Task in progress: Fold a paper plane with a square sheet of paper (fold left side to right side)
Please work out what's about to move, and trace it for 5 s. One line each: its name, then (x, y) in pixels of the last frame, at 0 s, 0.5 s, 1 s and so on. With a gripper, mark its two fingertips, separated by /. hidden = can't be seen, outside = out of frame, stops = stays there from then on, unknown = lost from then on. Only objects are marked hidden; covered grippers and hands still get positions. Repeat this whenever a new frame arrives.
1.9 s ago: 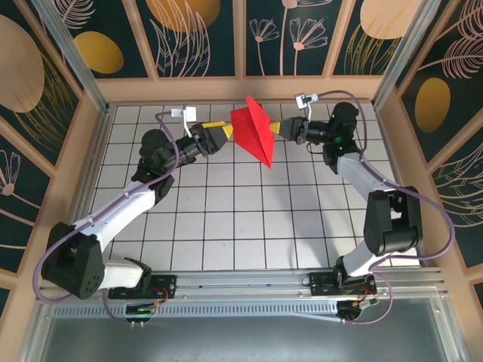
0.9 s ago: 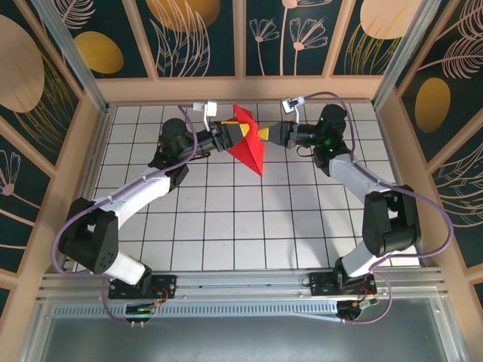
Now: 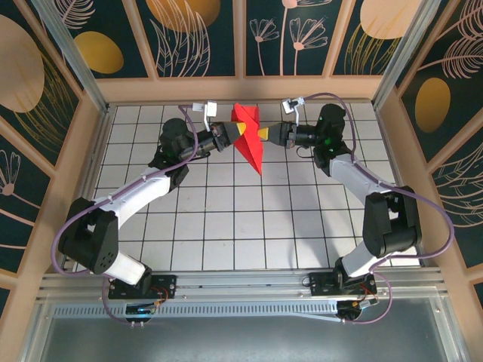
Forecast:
red folded paper: (248, 136) (247, 132) (247, 132) (247, 130) (247, 127) hidden (263, 164) stops
robot's left gripper: (244, 125)/(244, 125) (243, 122)/(243, 122) (243, 121)/(243, 121) (240, 122)/(243, 122) (196, 130)/(210, 129) (145, 150)/(163, 143) (148, 153)/(166, 146) (161, 152)/(179, 146) (205, 156)/(219, 149) (230, 154)/(240, 147) (240, 156)/(249, 149)
robot's right gripper: (259, 133)/(259, 133) (267, 135)/(271, 131) (254, 148)/(256, 146) (254, 141)/(255, 140) (251, 136)/(251, 136) (266, 159)/(266, 159) (260, 173)/(267, 170) (249, 161)/(269, 157) (276, 141)/(299, 145) (296, 140)/(313, 151) (298, 138)/(314, 149)

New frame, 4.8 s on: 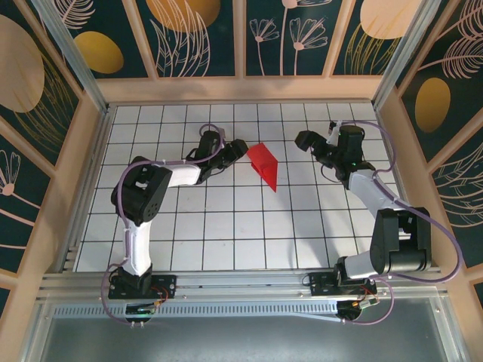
red folded paper: (263, 164) (263, 164) (259, 165) (243, 168) (242, 179) (242, 181) (242, 184) (243, 185) stops
robot's left gripper: (236, 155)/(246, 147) (246, 155)/(254, 148) (251, 155)/(251, 155) (234, 158)/(234, 158) (234, 167)/(234, 167) (233, 169)/(233, 169) (233, 171)/(233, 171) (227, 173)/(234, 173) (228, 173)/(238, 177) (248, 191)/(260, 198) (243, 195)/(254, 202)
robot's right gripper: (298, 138)/(314, 149) (299, 138)/(315, 149) (298, 139)/(312, 149) (274, 151)/(284, 153) (249, 172)/(256, 172) (249, 173)/(252, 173) (250, 171)/(252, 171) (251, 170)/(251, 170) (254, 172)/(254, 172) stops

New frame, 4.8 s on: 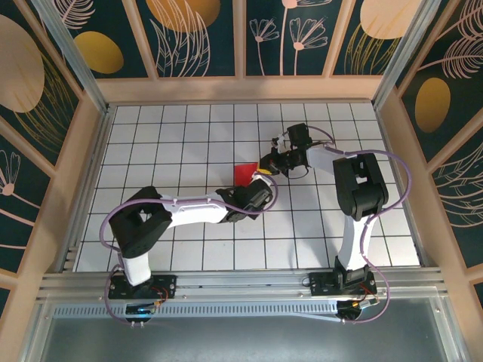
red folded paper: (246, 184) (246, 184) (248, 185) (251, 185) (254, 184) (255, 180) (259, 179) (262, 179) stops
robot's left gripper: (246, 194)/(258, 202) (241, 193)/(252, 200) (244, 195)/(248, 197) (248, 197)/(248, 197) (252, 196)/(252, 196) (254, 193)/(254, 193) (257, 189)/(257, 189) (261, 190)/(261, 190) stops
robot's right gripper: (257, 169)/(257, 169) (258, 170)/(258, 170) (258, 170)/(258, 170) (270, 165)/(272, 167) (298, 152)/(302, 156) (297, 153)/(303, 159) (283, 156)/(289, 161) (275, 162)/(281, 166) (270, 166)/(276, 170) (268, 170)/(273, 174) (266, 171)/(272, 175)

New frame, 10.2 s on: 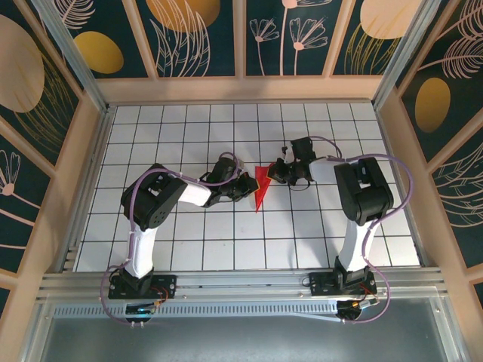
robot's left gripper: (257, 187)/(257, 187) (257, 187)/(257, 187) (247, 178)/(250, 177) (264, 180)/(264, 180) (265, 190)/(265, 190) stops

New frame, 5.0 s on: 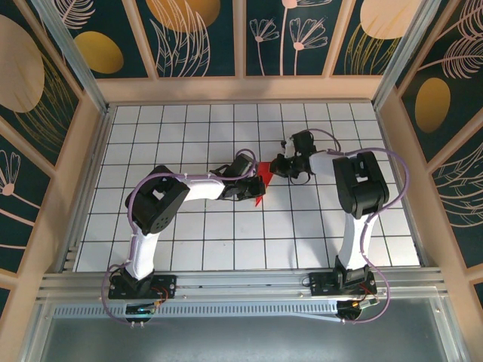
robot's left gripper: (262, 192)/(262, 192) (262, 192)/(262, 192) (262, 192)/(262, 192) (262, 192)/(262, 192) (262, 192)/(262, 192) (259, 185)/(259, 185) (264, 194)/(264, 194) (263, 199)/(263, 199) (262, 201)/(262, 201) (262, 203)/(262, 203) (258, 211)/(258, 211)
robot's right gripper: (270, 171)/(271, 171) (277, 162)/(277, 162) (289, 155)/(289, 155) (267, 175)/(267, 175) (264, 181)/(264, 181) stops

